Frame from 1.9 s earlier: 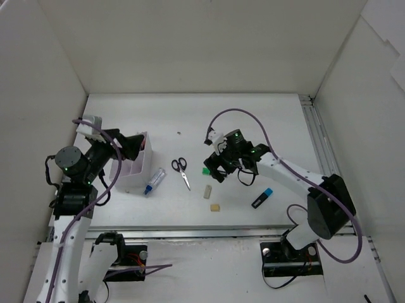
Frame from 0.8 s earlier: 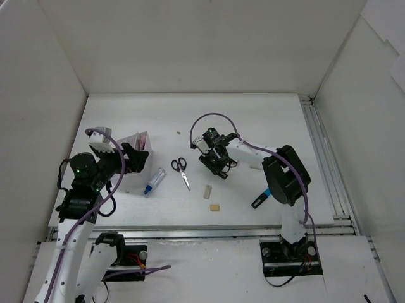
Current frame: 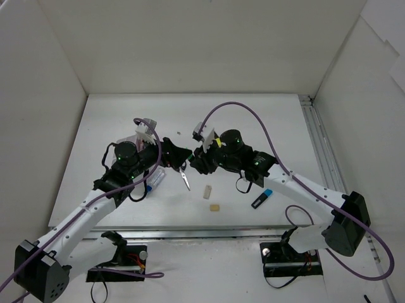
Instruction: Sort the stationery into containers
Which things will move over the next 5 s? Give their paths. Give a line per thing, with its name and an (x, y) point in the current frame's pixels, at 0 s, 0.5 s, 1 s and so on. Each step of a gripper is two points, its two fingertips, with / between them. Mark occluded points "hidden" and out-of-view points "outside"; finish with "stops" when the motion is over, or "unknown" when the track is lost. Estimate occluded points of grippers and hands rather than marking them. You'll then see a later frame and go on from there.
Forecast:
green-capped highlighter: (197, 160) (192, 154) (156, 150) hidden hidden hidden (139, 165) stops
robot's left gripper: (176, 146)/(191, 151) (185, 148)/(192, 150) (174, 144)/(176, 144) (116, 146)/(118, 145) (128, 154)/(130, 154) (121, 161)/(142, 157) (116, 151)/(137, 147) (123, 148)/(144, 146) (125, 147)/(146, 147) (125, 145)/(146, 145) (119, 143)/(142, 141)
robot's right gripper: (191, 164)/(194, 160) (188, 160)/(191, 157) (183, 162)/(200, 147) (233, 164)/(255, 165) (255, 172)/(275, 181) (255, 185)/(274, 195) (256, 195)/(263, 199) (258, 186)/(264, 188) (251, 193)/(263, 200) (253, 196)/(263, 202) (255, 196)/(260, 198)

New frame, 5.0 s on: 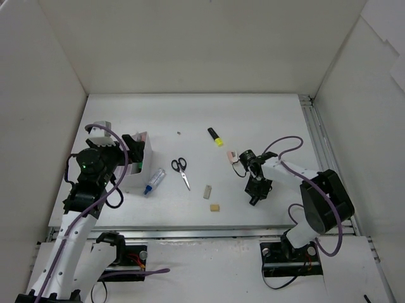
blue-capped highlighter: (259, 194) (261, 194) hidden (218, 163) (216, 162) hidden hidden hidden hidden hidden hidden
yellow-capped highlighter: (215, 136) (215, 136) (215, 136) (215, 136) (215, 136) hidden hidden (215, 136) (215, 136) (216, 142) (207, 168)
robot's left gripper: (121, 143)/(143, 142) (112, 140)/(135, 137) (143, 137)/(161, 139) (192, 145)/(207, 149) (205, 149)/(215, 151) (200, 142)/(202, 142) (137, 144)/(139, 144) (127, 158)/(129, 157) (119, 161)/(140, 155) (128, 142)/(150, 147) (188, 152)/(195, 175)
robot's right gripper: (254, 197)/(259, 199) (257, 197)/(261, 198) (243, 178)/(247, 177) (219, 169)/(223, 166) (209, 162)/(212, 160) (202, 157)/(210, 152) (212, 136)/(232, 130) (208, 137)/(225, 129) (214, 142)/(226, 137) (217, 146)/(219, 144) (211, 173)/(214, 173)

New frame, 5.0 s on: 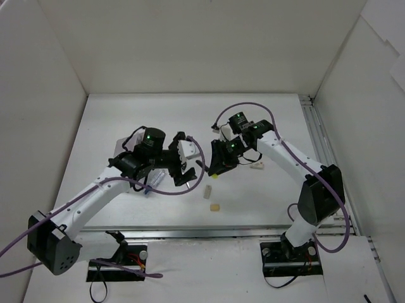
yellow-capped highlighter: (206, 169) hidden hidden hidden (134, 145) (137, 155) hidden (138, 164) stops
clear glue bottle with blue cap: (154, 181) (154, 181) (154, 181) (154, 181) (154, 181) (154, 181) (154, 181) (154, 181) (155, 181) (155, 184) (152, 193)
robot's left gripper: (191, 154)/(197, 177) (208, 168)/(209, 186) (206, 177)/(207, 180) (164, 153)/(166, 154) (137, 144)/(139, 144) (139, 153)/(141, 153) (126, 153)/(147, 153) (109, 164)/(130, 155) (110, 168)/(130, 162) stops
robot's right gripper: (210, 175)/(213, 175) (203, 179)/(206, 180) (205, 175)/(208, 175) (216, 155)/(233, 158) (225, 158)/(244, 161) (230, 161)/(250, 163) (214, 171)/(232, 161) (178, 182)/(181, 162) (158, 181)/(159, 163) (156, 190)/(156, 174) (161, 192)/(161, 189)

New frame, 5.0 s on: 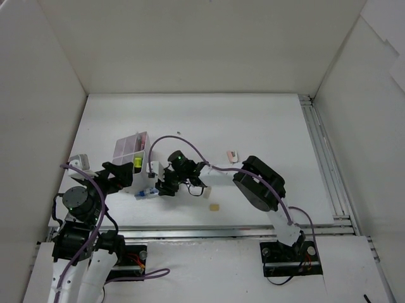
clear glue bottle with blue cap: (151, 193) (169, 193) (175, 166) (171, 162) (164, 155) (129, 135) hidden hidden (131, 146) hidden (131, 146)
robot's left gripper: (111, 169)/(132, 162) (120, 167)/(139, 164) (144, 161)/(160, 161) (161, 155)/(171, 155) (169, 153)/(172, 153) (124, 126)/(129, 125) (118, 126)/(123, 126) (119, 132)/(130, 130) (109, 129)/(132, 125) (153, 147)/(175, 148) (169, 155)/(188, 153)
robot's right gripper: (159, 193)/(160, 187) (181, 202)/(182, 197) (184, 176)/(187, 171) (176, 173)/(180, 168) (175, 171)/(179, 166) (184, 165)/(204, 152) (210, 162)/(231, 155) (214, 168)/(236, 162) (220, 170)/(242, 166) (231, 170)/(253, 170) (231, 174)/(253, 174)

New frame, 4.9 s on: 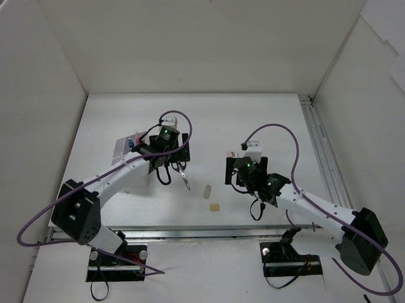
black-handled scissors: (182, 172) (182, 172) (182, 172) (180, 172) (168, 150) (119, 144) hidden hidden hidden hidden hidden
robot's left gripper: (168, 156)/(187, 155) (178, 158)/(186, 157) (177, 161)/(182, 160) (179, 161)/(181, 161) (178, 135)/(180, 135) (113, 134)/(115, 134) (112, 144)/(113, 143) (107, 153)/(129, 144) (136, 144)/(158, 146) (140, 150)/(161, 155) (136, 151)/(158, 154)
robot's right gripper: (230, 174)/(251, 174) (237, 174)/(259, 176) (239, 175)/(261, 176) (241, 174)/(263, 176) (245, 172)/(268, 174) (247, 172)/(270, 173) (245, 172)/(268, 172) (242, 174)/(265, 173) (246, 169)/(267, 162) (255, 170)/(269, 155) (255, 166)/(260, 158)

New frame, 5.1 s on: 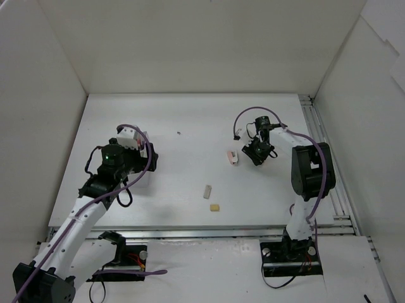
small white staple box: (256, 165) (243, 161) (215, 166) (210, 166) (208, 162) (197, 157) hidden hidden (118, 149) (118, 149) hidden
robot's left gripper: (135, 151)/(157, 155) (148, 148)/(168, 153) (194, 154)/(207, 163) (202, 159)/(211, 165) (211, 162)/(212, 163) (184, 146)/(185, 147) (111, 124)/(112, 124) (114, 136)/(115, 136) (107, 143)/(126, 137) (96, 129)/(118, 124) (129, 133)/(148, 134)
robot's right gripper: (256, 164)/(258, 161) (244, 165)/(246, 162) (212, 170)/(214, 166) (206, 170)/(208, 166) (207, 167)/(209, 163) (201, 165)/(216, 146) (223, 151)/(244, 141) (236, 157)/(257, 150) (228, 154)/(248, 150) (229, 159)/(237, 158) (225, 160)/(230, 159)

